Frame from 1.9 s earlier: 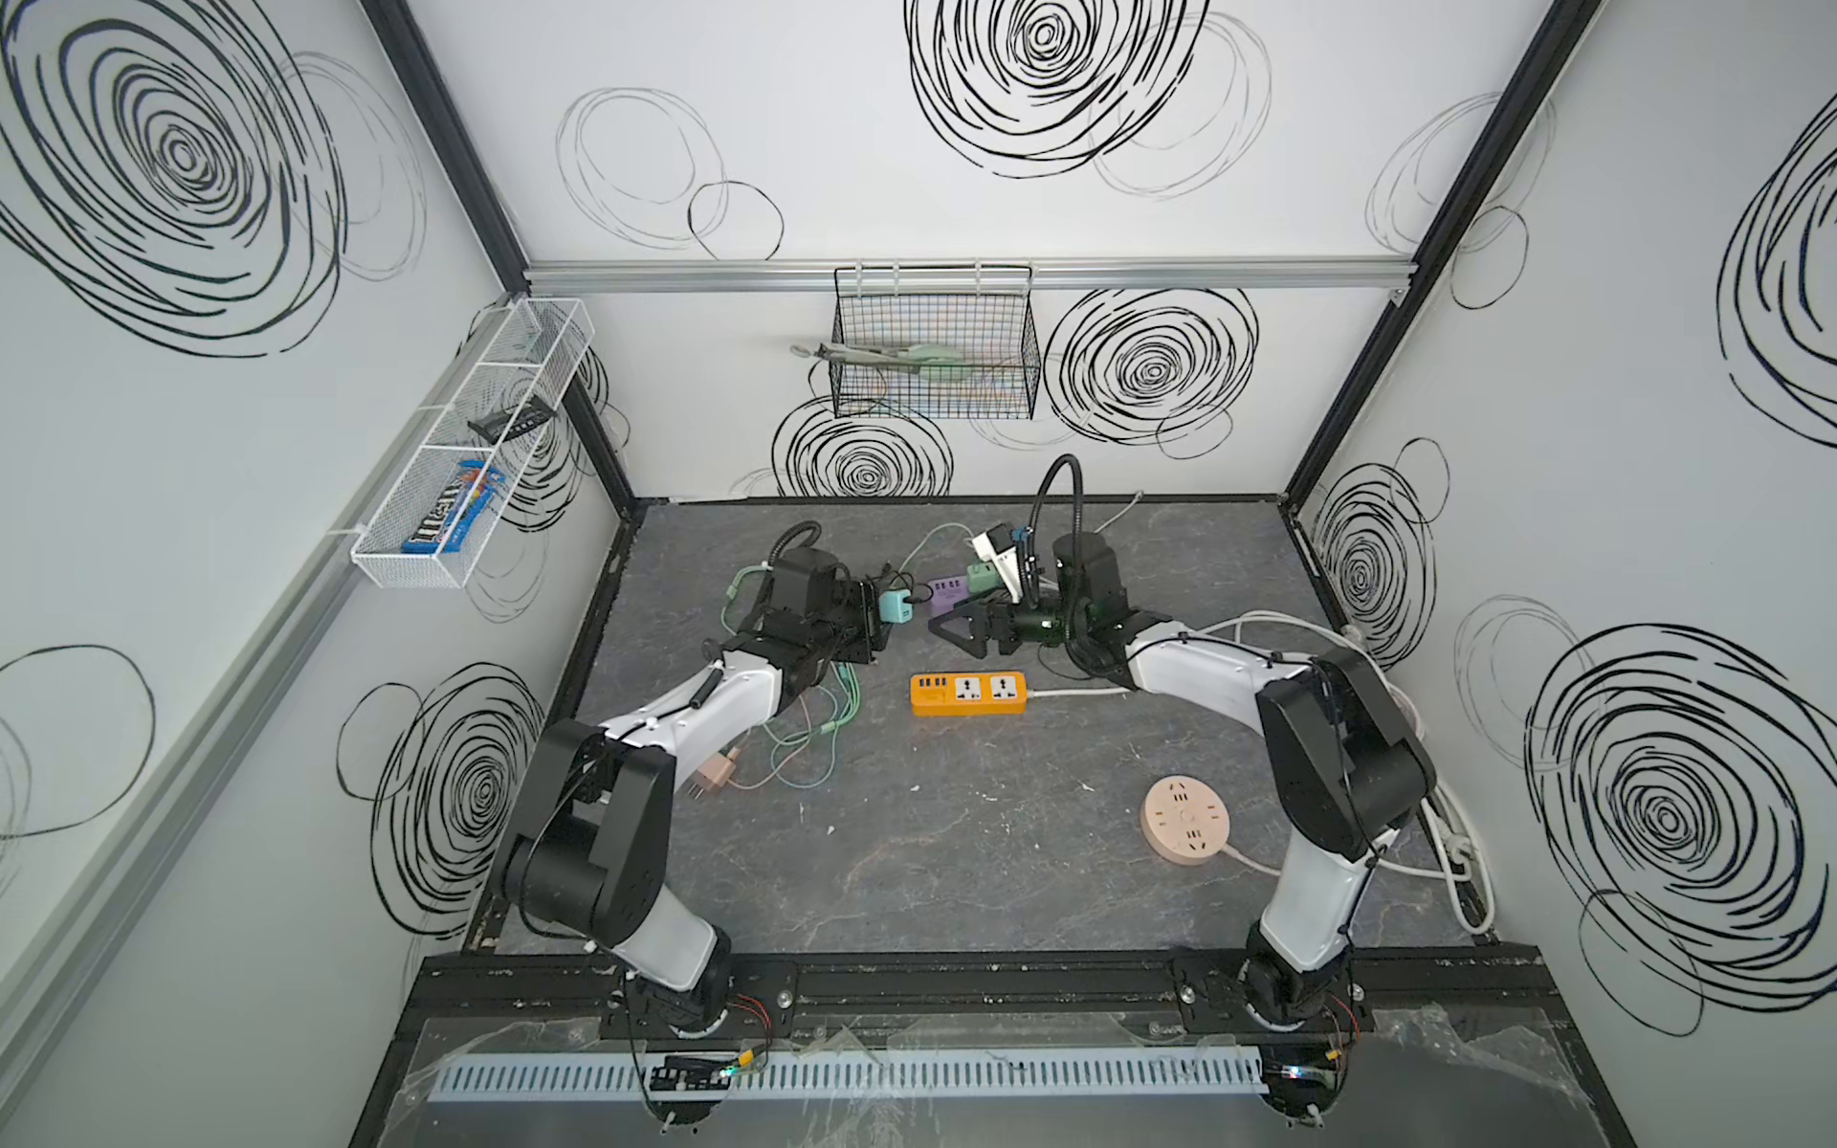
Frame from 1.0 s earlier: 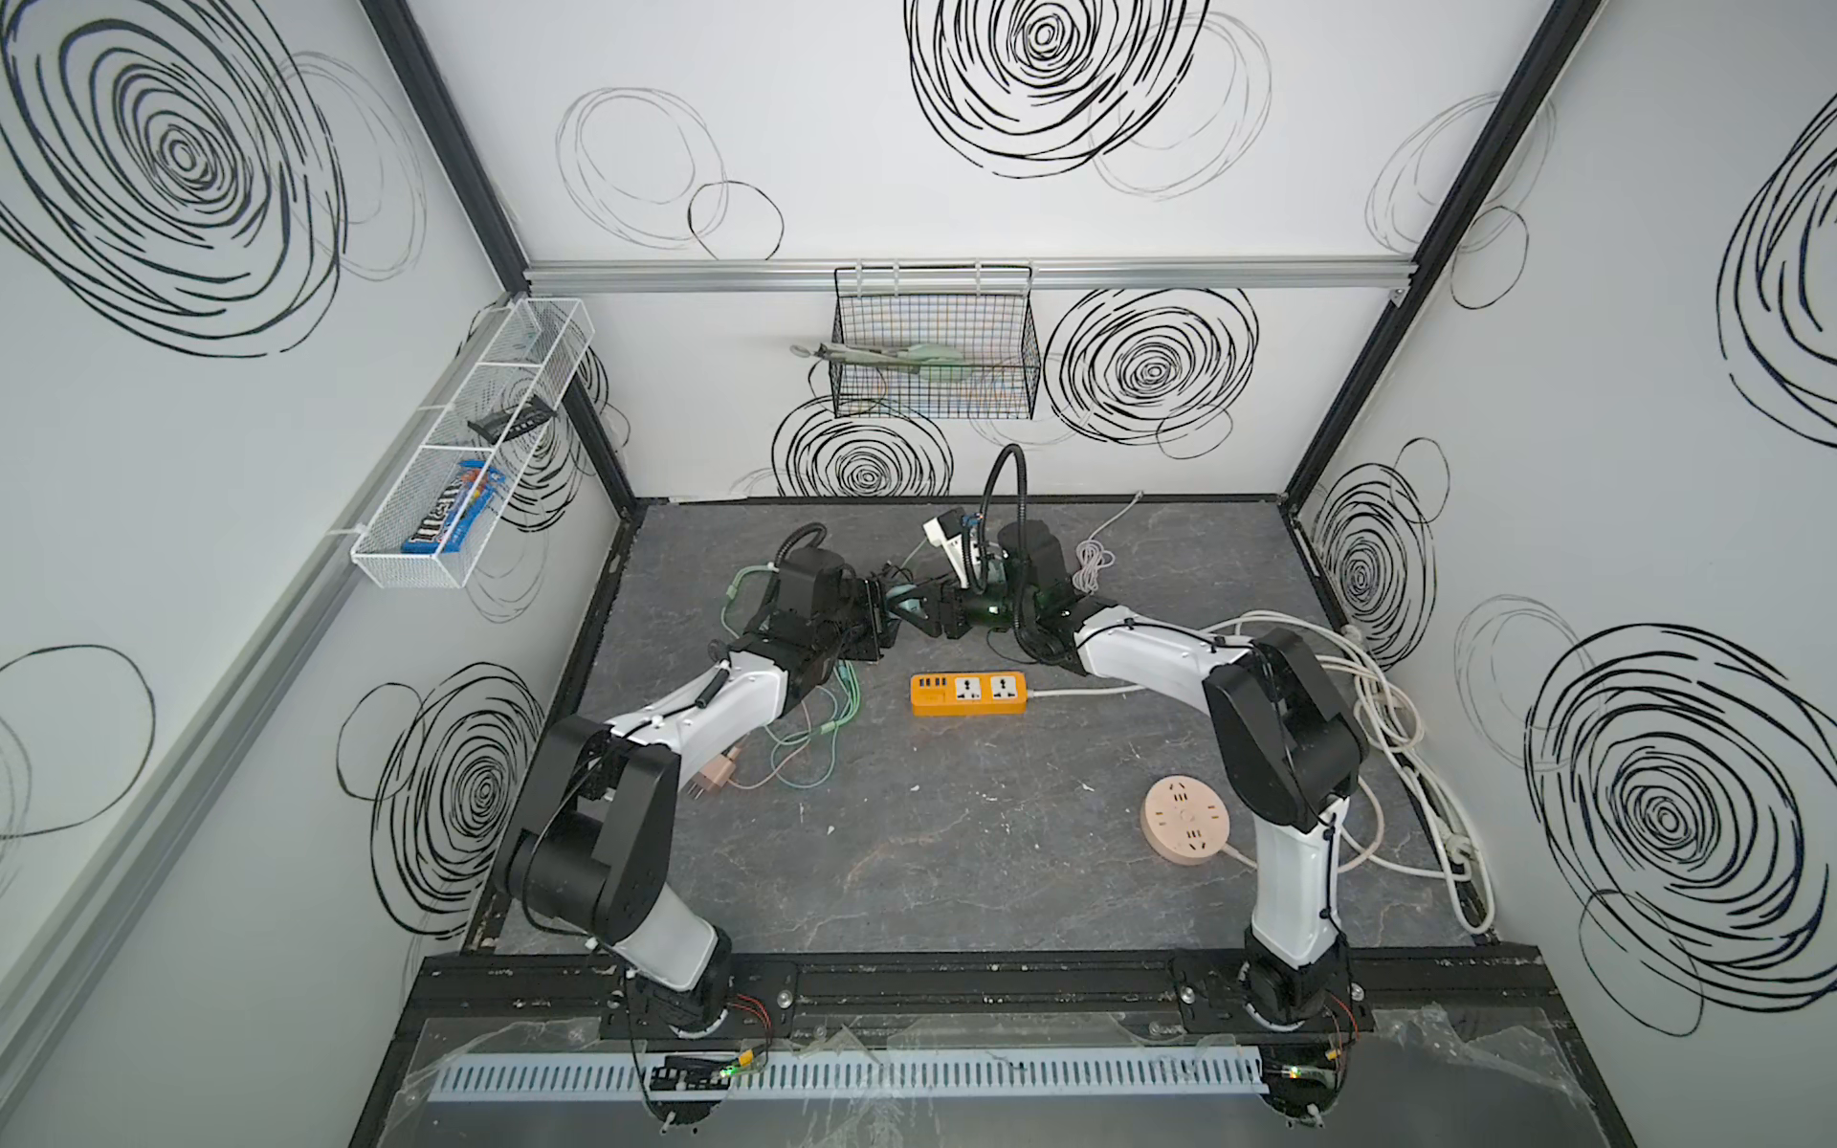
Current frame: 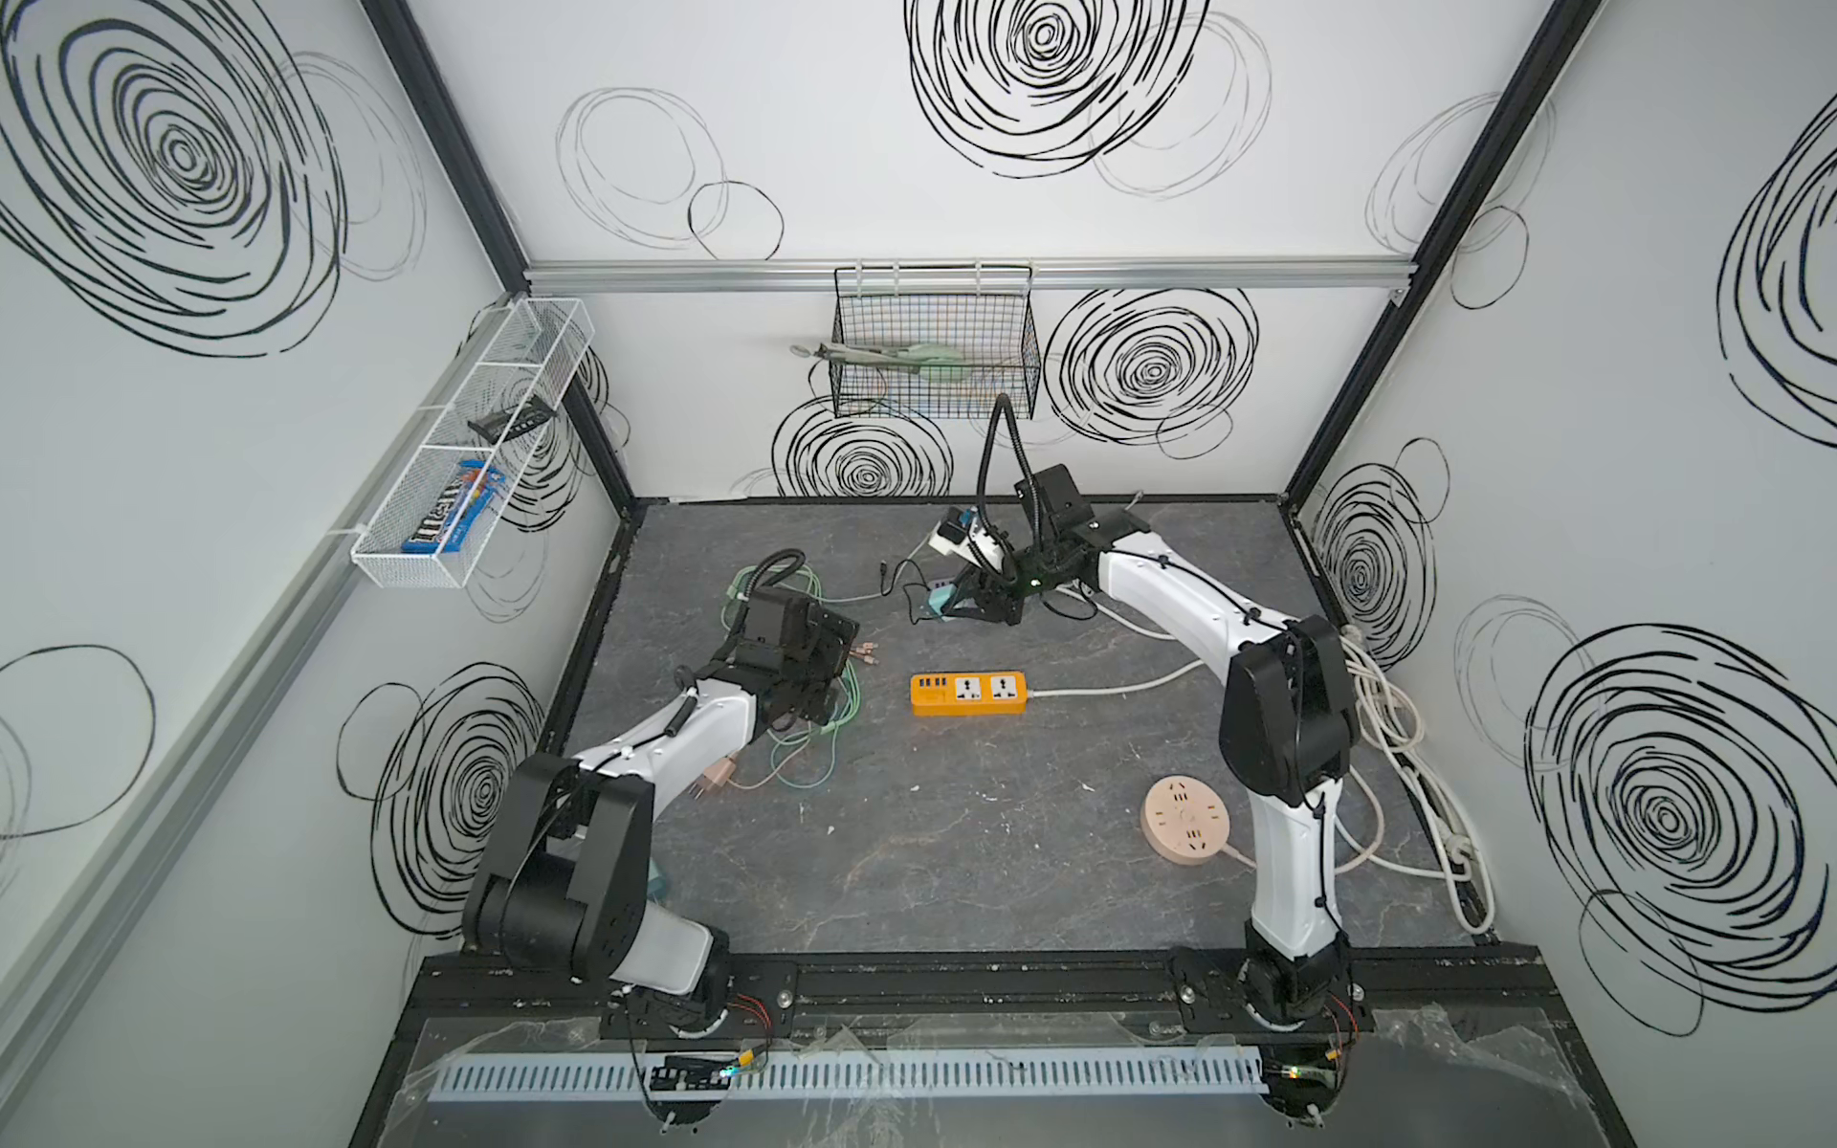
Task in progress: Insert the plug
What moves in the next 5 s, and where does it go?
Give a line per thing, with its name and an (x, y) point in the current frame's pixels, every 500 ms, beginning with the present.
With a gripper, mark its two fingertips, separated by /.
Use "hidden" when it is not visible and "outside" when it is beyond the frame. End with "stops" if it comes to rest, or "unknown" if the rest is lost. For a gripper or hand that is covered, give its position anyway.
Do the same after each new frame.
teal charger with black cable: (944, 600) (956, 639) (965, 664) hidden hidden hidden hidden hidden (970, 686) stops
left gripper: (855, 626)/(844, 672) (826, 630)/(811, 674) (809, 635)/(792, 678) (802, 640)/(785, 683) (794, 645)/(777, 686) (787, 649)/(770, 689) (780, 648)/(762, 689) (764, 664)/(746, 708) (745, 708)/(724, 756) (764, 727)/(739, 771) (821, 743)/(801, 766)
right gripper: (950, 588)/(944, 614) (966, 633)/(952, 649) (976, 661)/(957, 671) (980, 672)/(959, 680) (983, 683)/(961, 689) (984, 689)/(961, 695) (987, 689)/(963, 695) (999, 680)/(982, 691) (1019, 658)/(1025, 683) (1054, 615)/(1080, 657) (1071, 563)/(1085, 611)

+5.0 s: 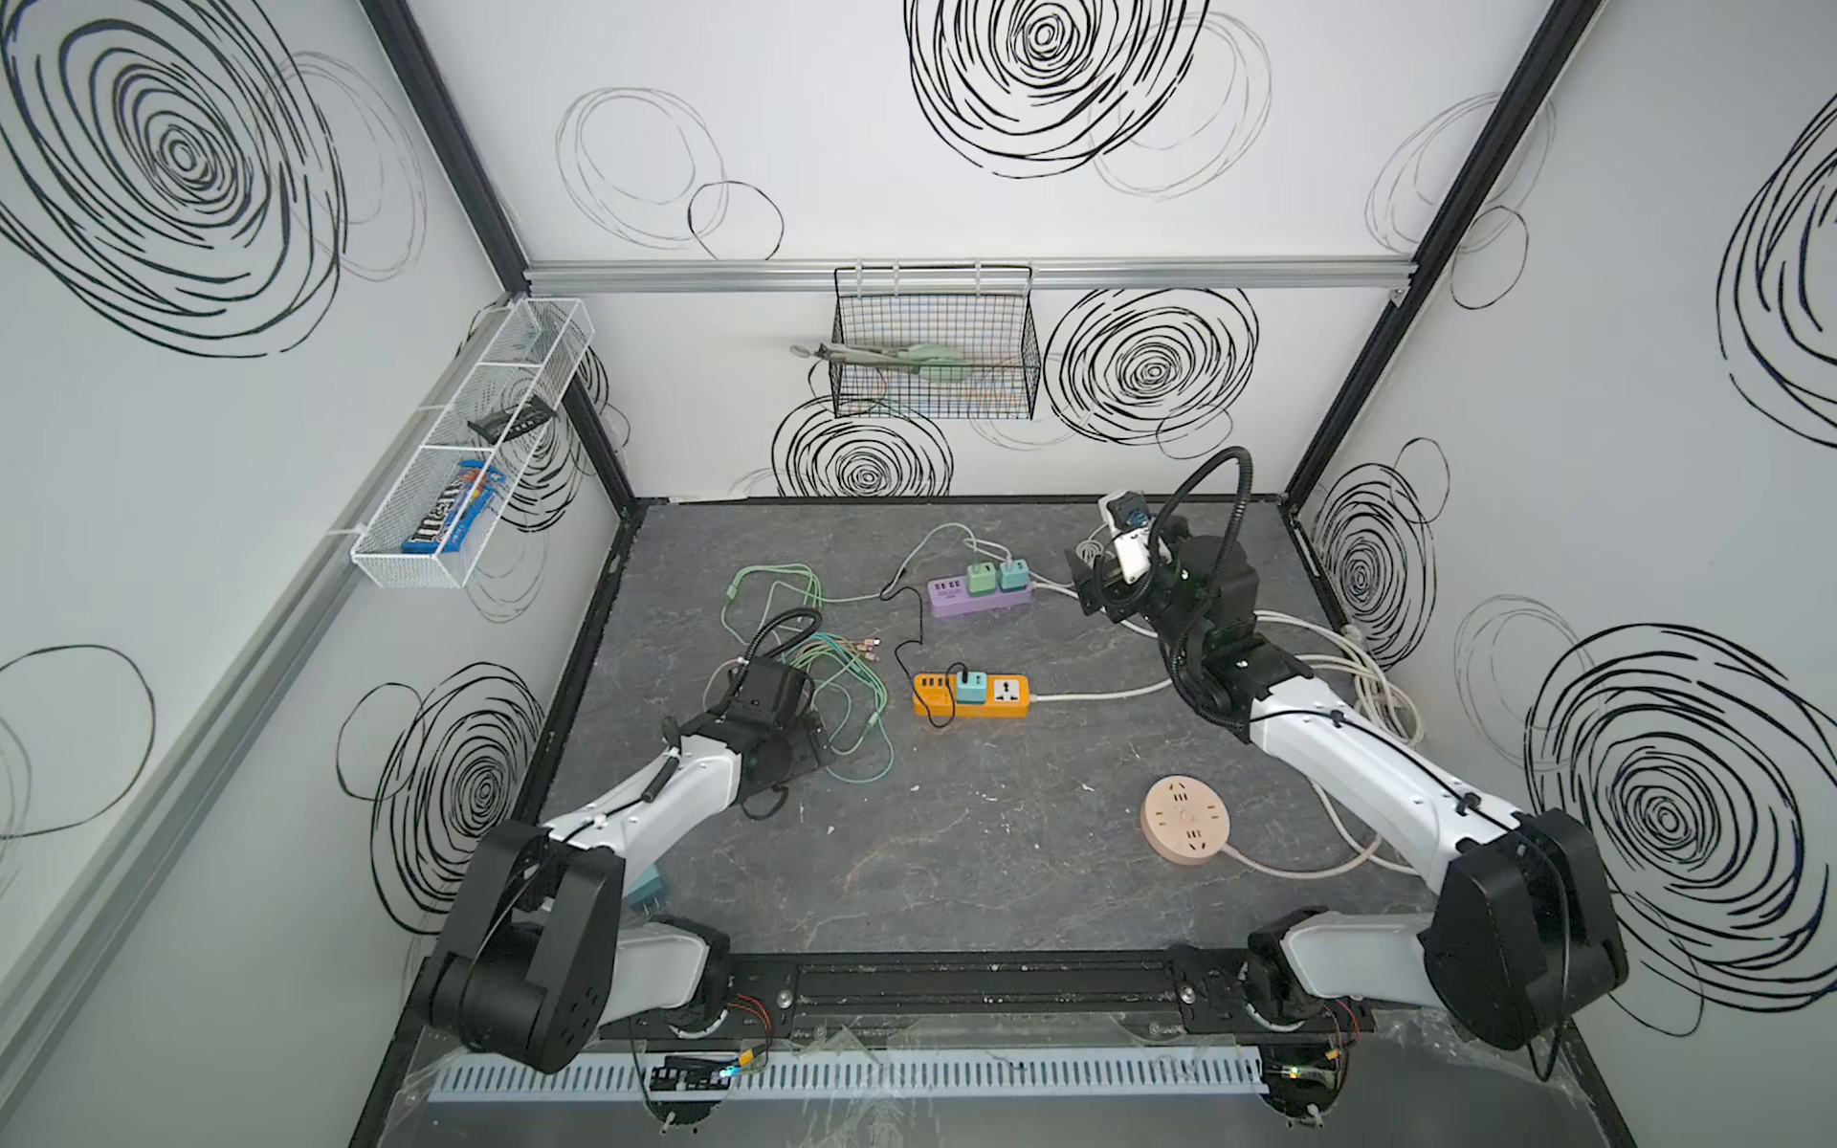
pink charger plug: hidden hidden hidden (778, 571) (829, 484) (823, 450) (747, 440) (718, 449) (825, 467) (985, 509) (1064, 545)
green charger plug: hidden hidden hidden (709, 732) (718, 729) (732, 727) (748, 724) (751, 722) (749, 720) hidden hidden
left gripper: (821, 743)/(801, 766) (812, 752)/(789, 772) (795, 752)/(775, 769) (795, 606)/(792, 628) (850, 484)/(844, 504) (850, 450)/(846, 470) (776, 438)/(776, 458) (749, 448)/(748, 468) (855, 474)/(849, 494) (1007, 521)/(998, 539) (1080, 558)/(1071, 573)
right gripper: (1071, 563)/(1085, 611) (1085, 551)/(1097, 603) (1119, 542)/(1125, 588) (1069, 540)/(1089, 598) (921, 629)/(957, 671) (819, 659)/(850, 696) (768, 568)/(784, 591) (812, 517)/(821, 529) (957, 487)/(962, 500) (1096, 507)/(1100, 522) (1121, 612)/(1126, 626)

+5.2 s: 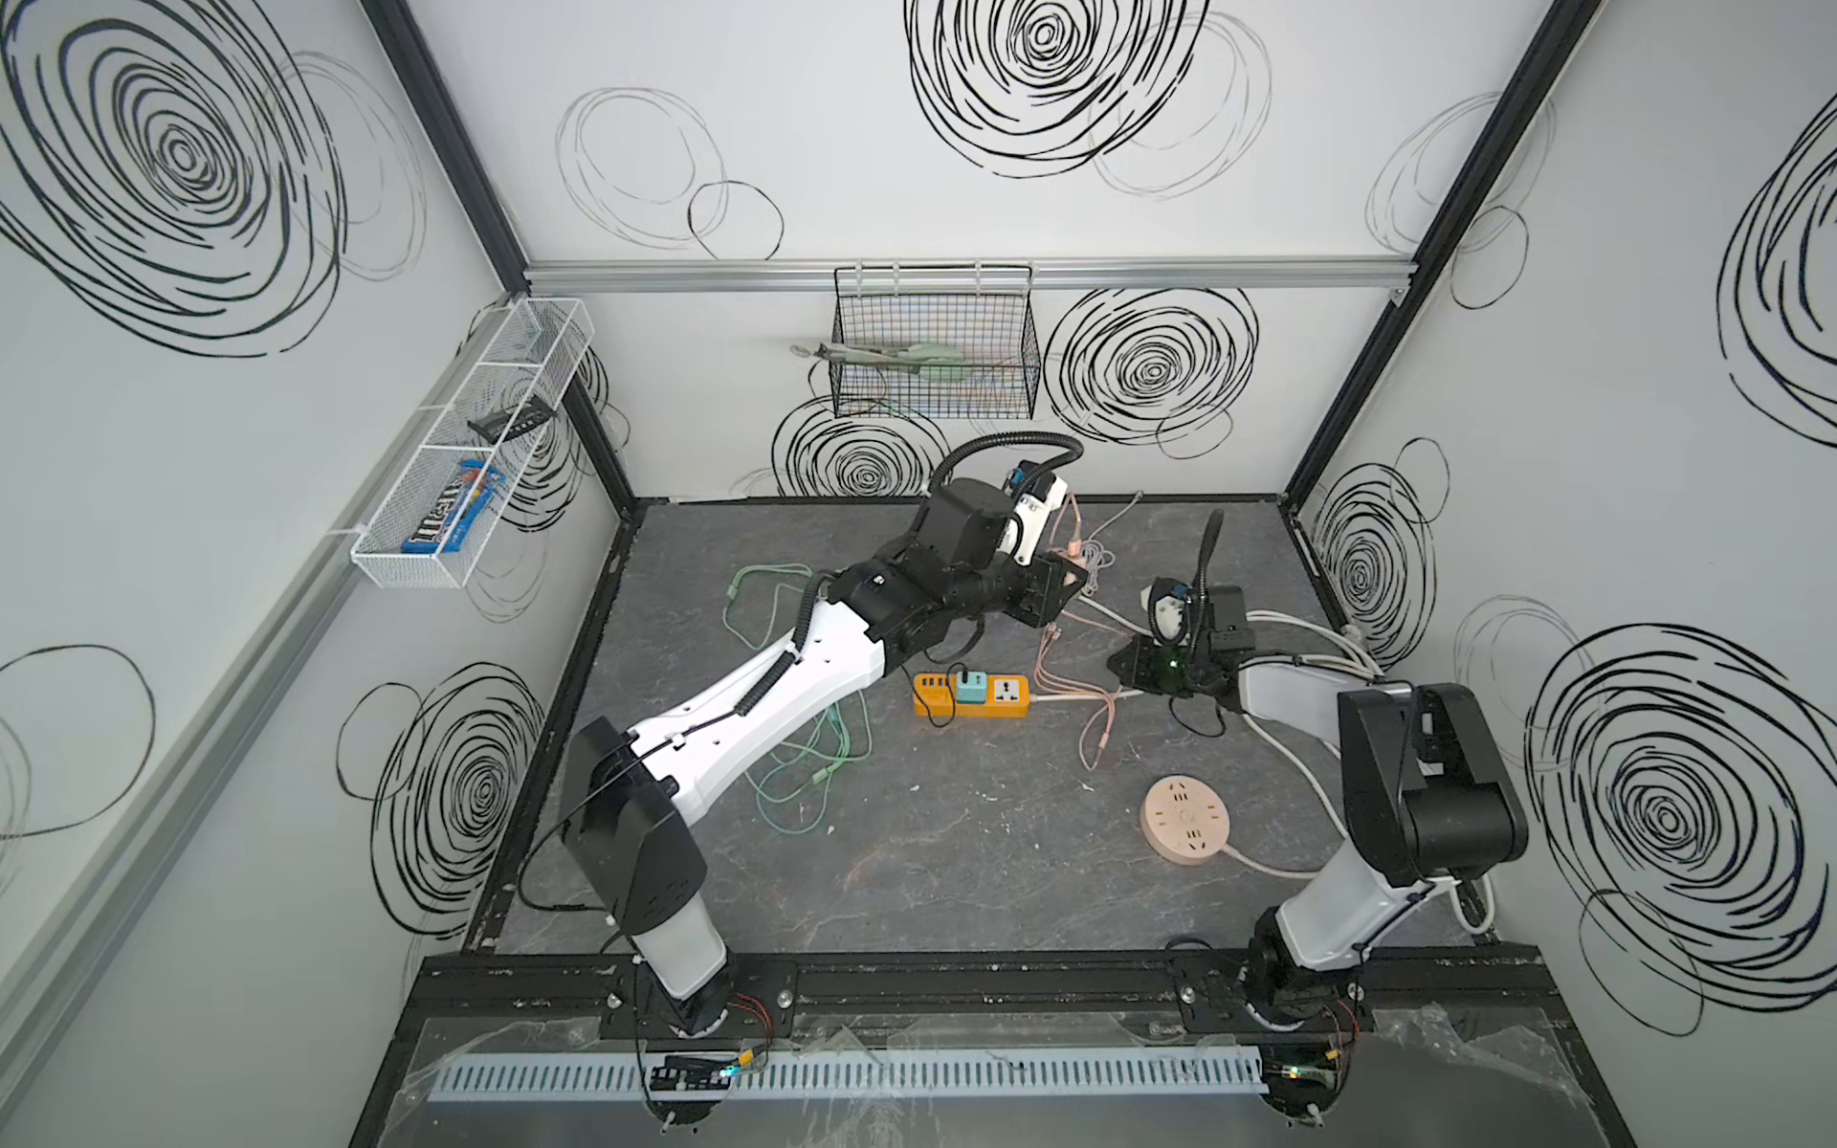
pink charger plug: (1074, 554) (1079, 537) (1097, 546) (1098, 571) (1098, 585) (1092, 600) (1085, 623) hidden hidden hidden hidden
left gripper: (1088, 568)/(1079, 583) (1097, 545)/(1088, 563) (1119, 552)/(1108, 569) (1118, 578)/(1106, 594) (1115, 596)/(1104, 611) (1109, 616)/(1098, 630) (1092, 641)/(1081, 656) (1067, 643)/(1055, 660) (1052, 706)/(1035, 718) (1040, 784)/(1015, 790) (1020, 817)/(994, 820)
right gripper: (1108, 660)/(1114, 674) (1203, 522)/(1203, 557) (1272, 436)/(1266, 472) (1275, 519)/(1264, 550) (1276, 558)/(1265, 588) (1236, 542)/(1239, 576) (1168, 557)/(1188, 598) (1139, 595)/(1172, 643) (1147, 621)/(1175, 663) (1178, 636)/(1188, 671) (1180, 637)/(1188, 672)

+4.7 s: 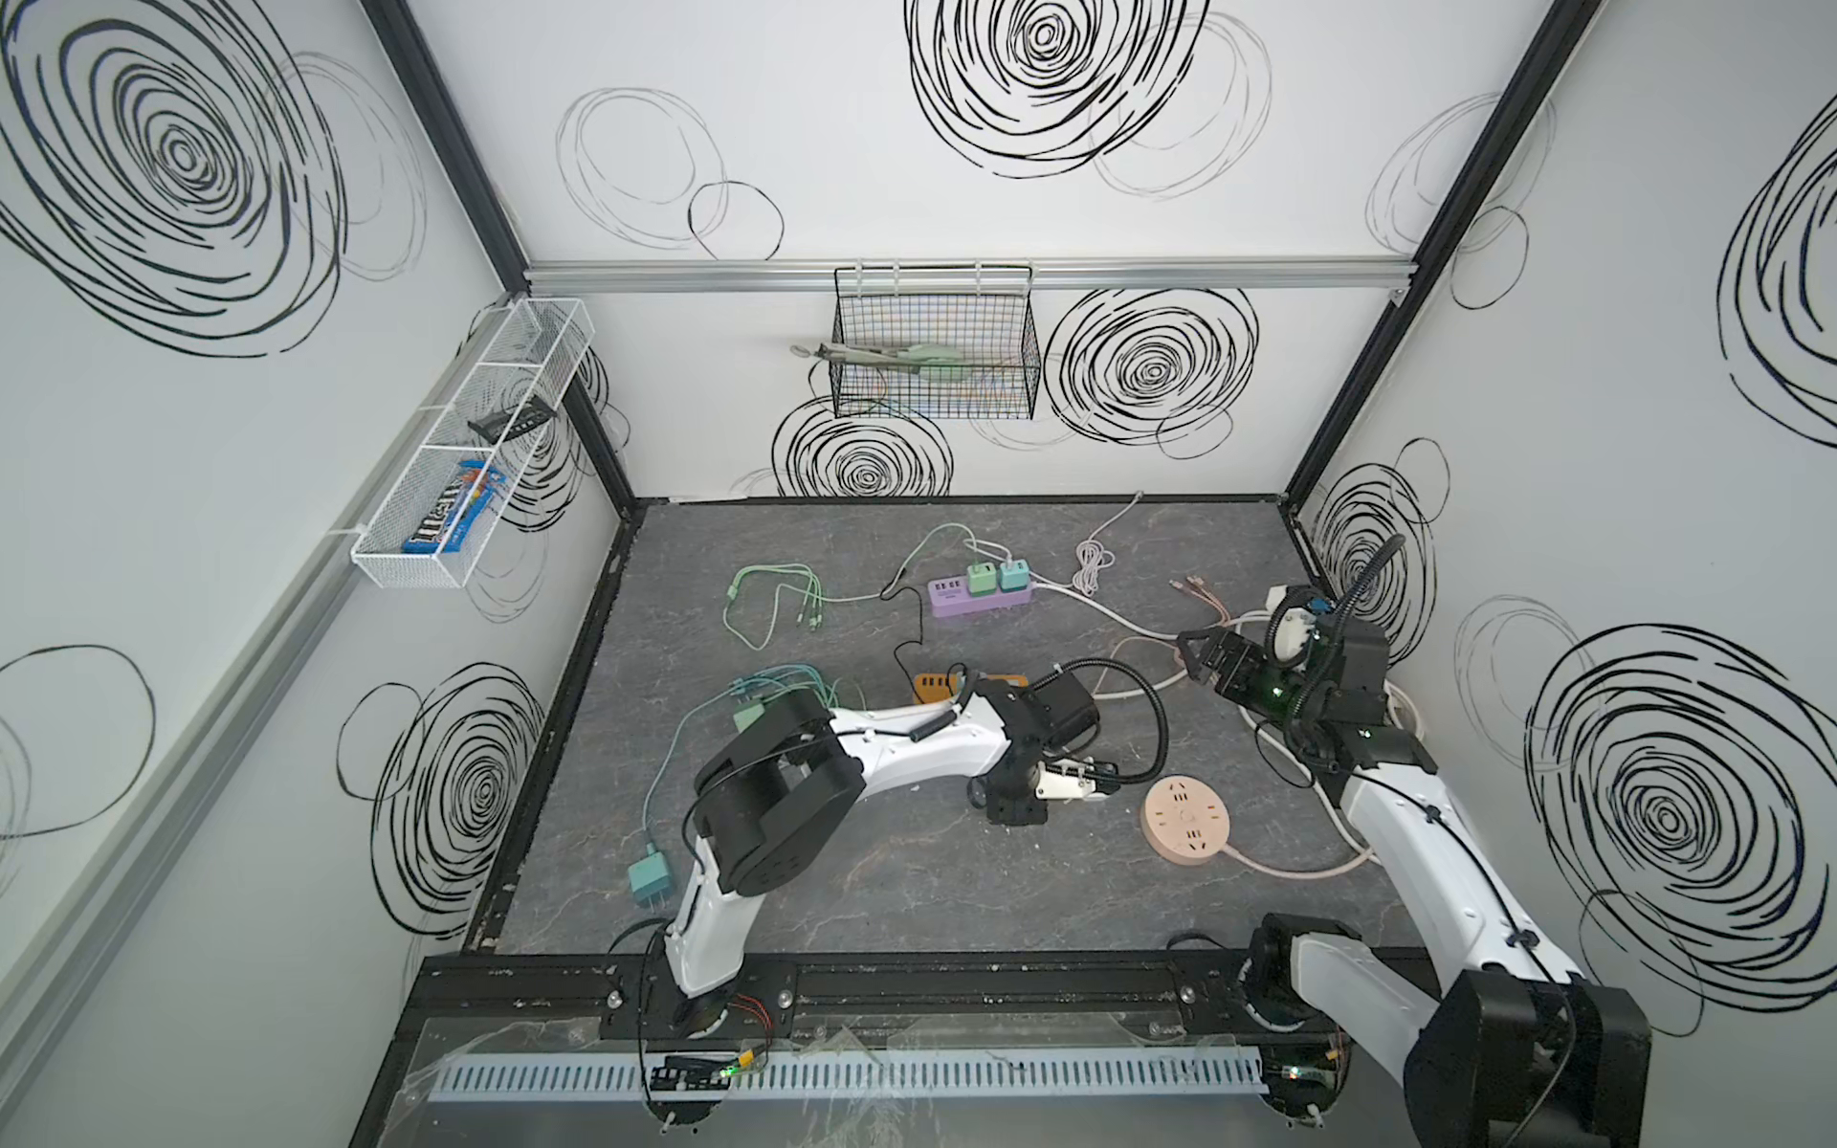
pink charger plug: hidden hidden hidden hidden (1045, 717) (1051, 720) (1051, 720) (1117, 626) (1208, 445) (1135, 527) (1074, 587)
left gripper: (1033, 815)/(1007, 818) (1010, 818)/(984, 821) (999, 829)/(976, 829) (1027, 757)/(1014, 773) (1048, 703)/(1042, 732) (1053, 709)/(1048, 738) (1053, 709)/(1048, 738) (1022, 683)/(1013, 715) (959, 634)/(941, 689) (918, 624)/(902, 674) (901, 622)/(886, 673)
right gripper: (1180, 637)/(1188, 672) (1180, 637)/(1188, 672) (1177, 640)/(1188, 674) (1121, 675)/(1125, 701) (1062, 709)/(1059, 729) (1048, 709)/(1048, 732) (1042, 712)/(1042, 729) (1117, 617)/(1114, 637) (1211, 433)/(1208, 453) (1131, 517)/(1130, 538) (1071, 578)/(1071, 599)

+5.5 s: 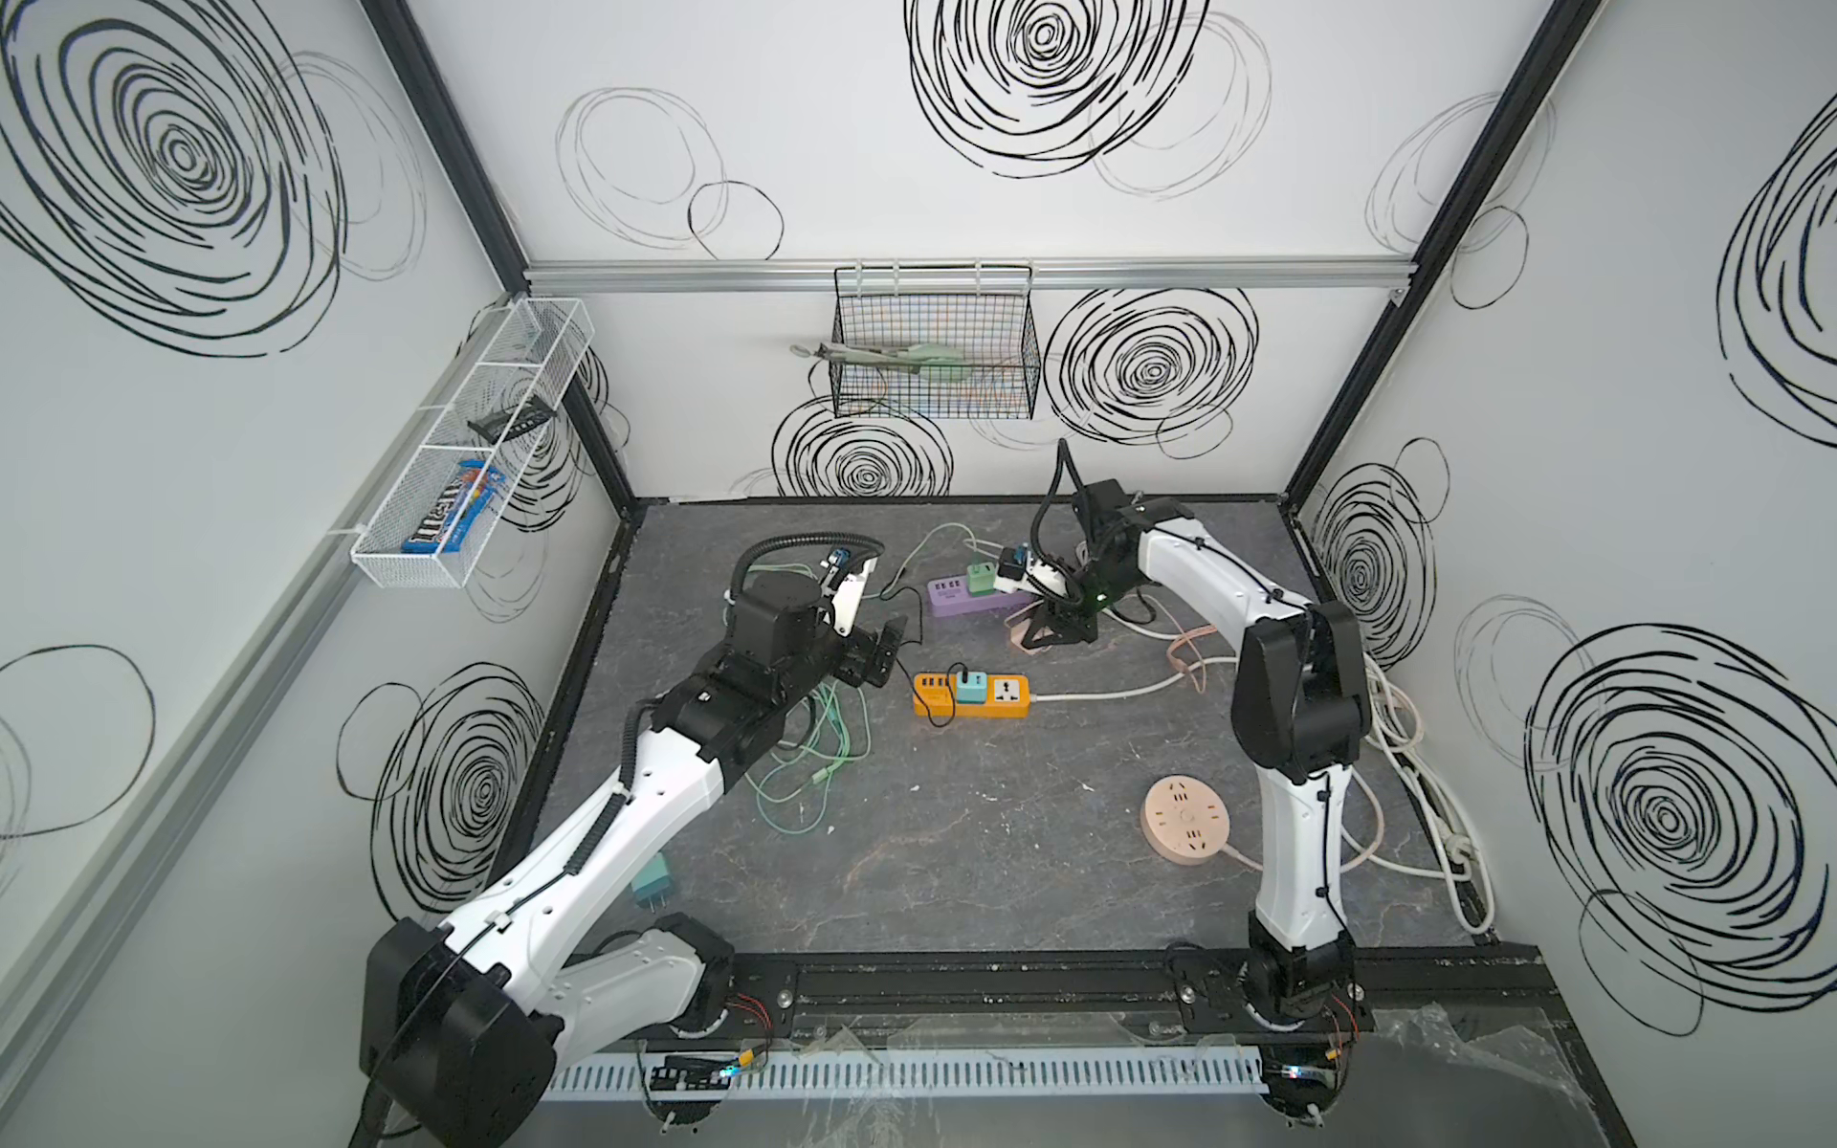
pink charger plug: (1022, 631) (1010, 666) (1010, 672) (1013, 680) hidden hidden (1007, 689) (1007, 689) (1007, 689) (1007, 689) (1005, 664)
left gripper: (901, 626)/(884, 680) (901, 629)/(884, 683) (901, 631)/(884, 686) (901, 631)/(884, 686) (901, 631)/(884, 686) (901, 631)/(884, 686) (928, 651)/(913, 703) (961, 729)/(939, 778) (939, 749)/(918, 792) (944, 720)/(927, 761) (947, 694)/(932, 736)
right gripper: (1025, 623)/(1025, 646) (1019, 657)/(1013, 677) (1022, 663)/(1013, 683) (1025, 674)/(1013, 692) (1022, 685)/(1007, 699) (1019, 695)/(1000, 707) (1040, 671)/(1054, 697) (1091, 646)/(1108, 695) (1065, 735)/(1094, 766) (1030, 712)/(1022, 738) (1049, 690)/(1051, 717)

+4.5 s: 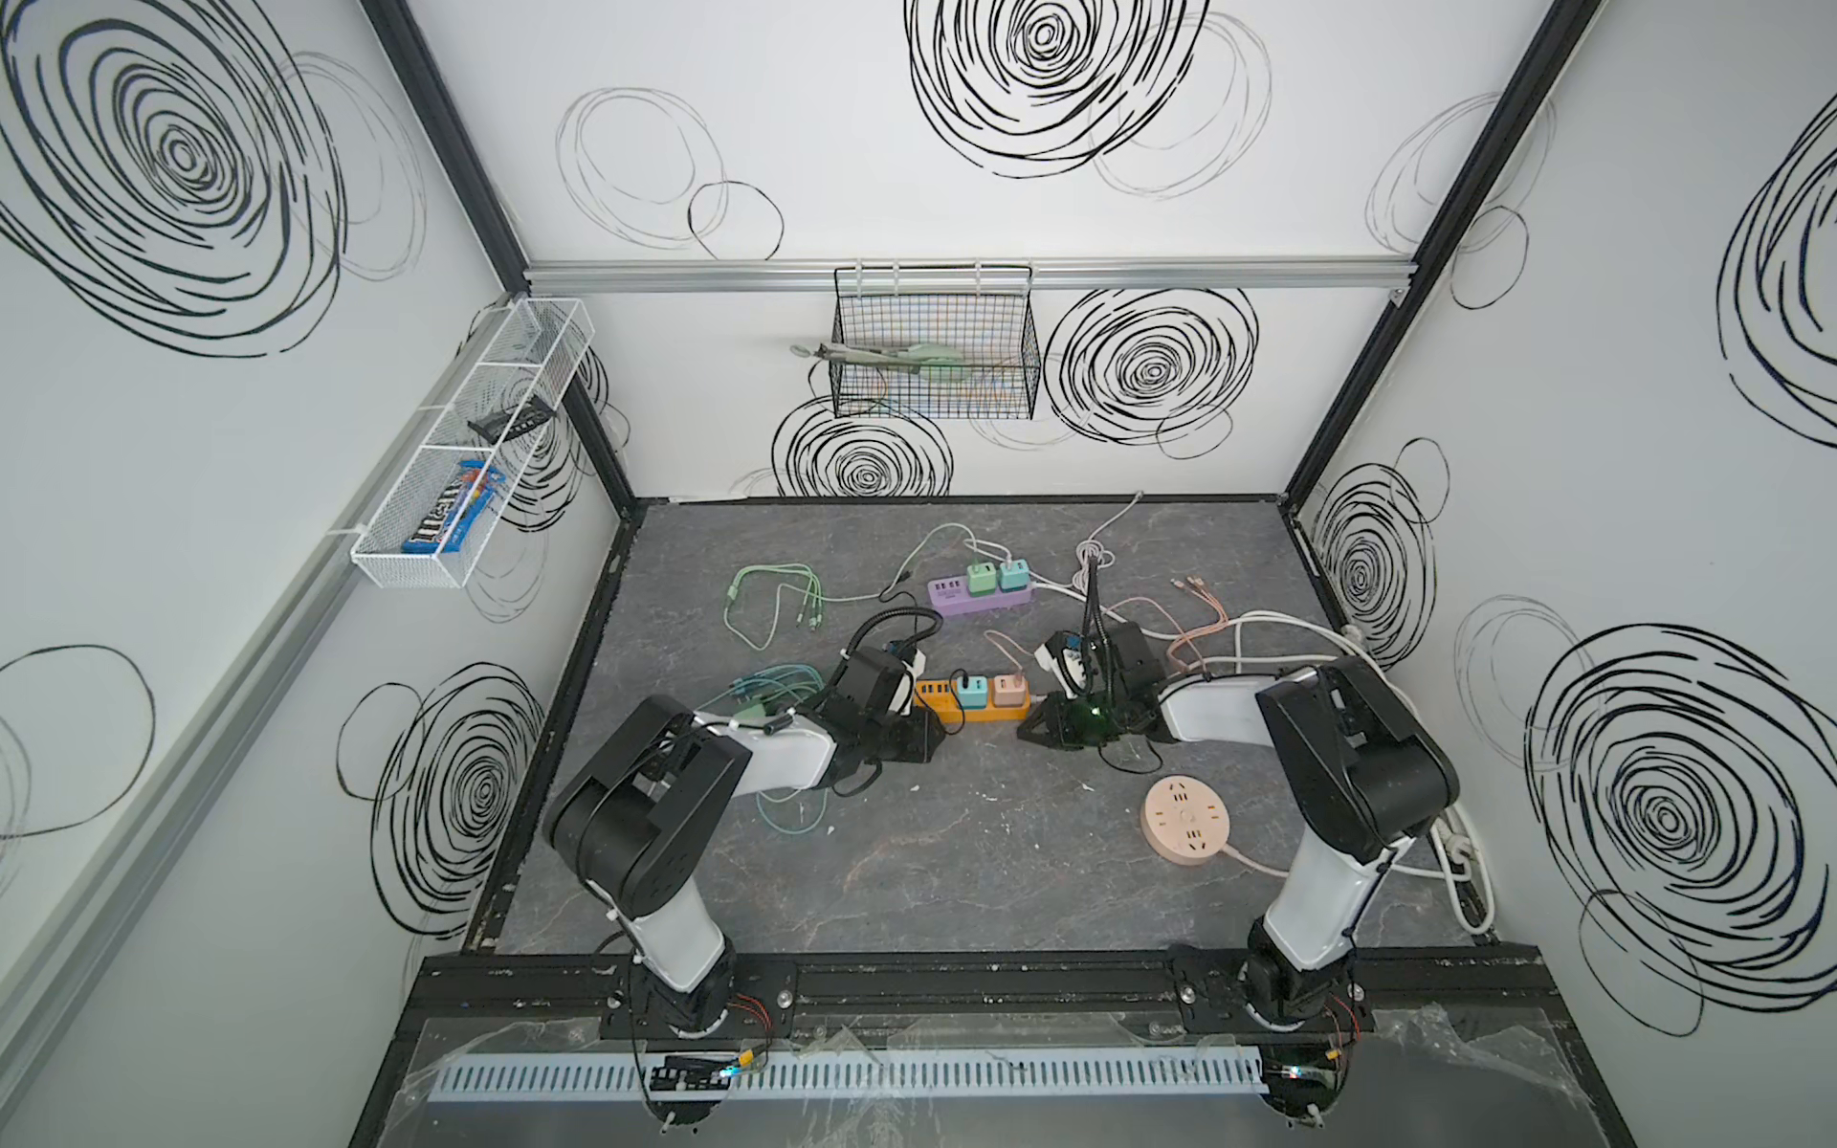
teal charger with black cable: (970, 692) (969, 663) (968, 634) stops
pink charger plug: (1007, 689) (1005, 664) (1002, 639) stops
orange power strip: (973, 700) (970, 673) (968, 645) stops
round pink power socket: (1185, 821) (1185, 821) (1185, 821) (1185, 821) (1185, 821) (1185, 821) (1092, 796) (1018, 776) (999, 772) stops
left gripper: (944, 720)/(927, 761) (947, 694)/(932, 736) (950, 668)/(937, 711) (944, 656)/(933, 701) (935, 646)/(926, 695) (927, 637)/(918, 689) (925, 637)/(918, 687) (918, 636)/(914, 686) (900, 639)/(901, 690) (884, 648)/(887, 700) (870, 672)/(856, 711)
right gripper: (1030, 712)/(1022, 738) (1049, 690)/(1051, 717) (1067, 667)/(1079, 696) (1105, 688)/(1134, 734) (1148, 720)/(1196, 788) (1191, 752)/(1257, 841) (1091, 729)/(1153, 805) (1006, 696)/(1059, 759) (1019, 693)/(1032, 740) (1053, 715)/(1034, 751) (1049, 687)/(1035, 719)

